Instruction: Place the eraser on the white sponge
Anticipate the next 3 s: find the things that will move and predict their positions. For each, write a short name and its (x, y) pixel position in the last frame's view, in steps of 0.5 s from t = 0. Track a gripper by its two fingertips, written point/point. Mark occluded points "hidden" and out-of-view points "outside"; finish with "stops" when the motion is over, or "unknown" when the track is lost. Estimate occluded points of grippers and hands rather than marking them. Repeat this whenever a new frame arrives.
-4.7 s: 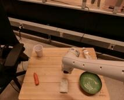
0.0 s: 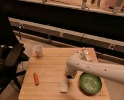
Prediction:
robot's right gripper: (70, 77)/(69, 77) (70, 77)/(69, 77) (70, 77)/(69, 77) (68, 80)/(67, 80) (66, 84)/(65, 84) (68, 86)/(59, 86) (71, 86)/(57, 86)

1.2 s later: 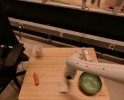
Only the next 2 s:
robot's right gripper: (69, 78)/(68, 78) (67, 81)/(66, 81) (66, 85)/(62, 85) (70, 86)/(58, 86) (71, 85)/(57, 85)

